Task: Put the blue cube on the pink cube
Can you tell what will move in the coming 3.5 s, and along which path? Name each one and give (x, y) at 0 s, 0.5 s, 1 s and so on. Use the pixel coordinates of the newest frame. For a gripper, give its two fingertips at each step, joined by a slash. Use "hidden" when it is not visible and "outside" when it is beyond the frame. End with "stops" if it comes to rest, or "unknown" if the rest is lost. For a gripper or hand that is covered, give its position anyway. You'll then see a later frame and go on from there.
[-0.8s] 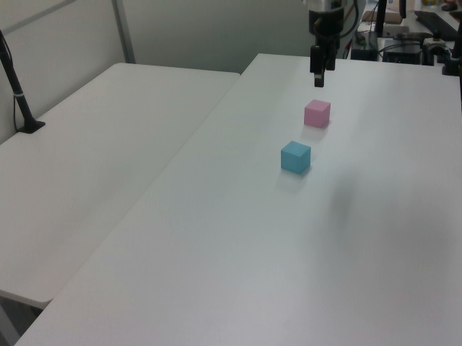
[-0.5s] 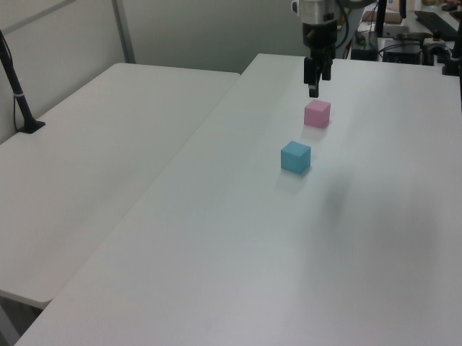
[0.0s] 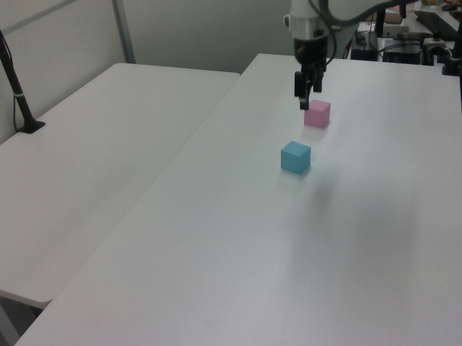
blue cube: (296, 157) (296, 157) (296, 157) (297, 150) (313, 103) (315, 99) stops
gripper: (319, 90)/(307, 106) (305, 131)/(291, 147) (305, 142)/(291, 160) (302, 151)/(294, 162) (320, 98)/(314, 108) (323, 92)/(317, 102) (324, 82)/(314, 97) (320, 68)/(307, 84)

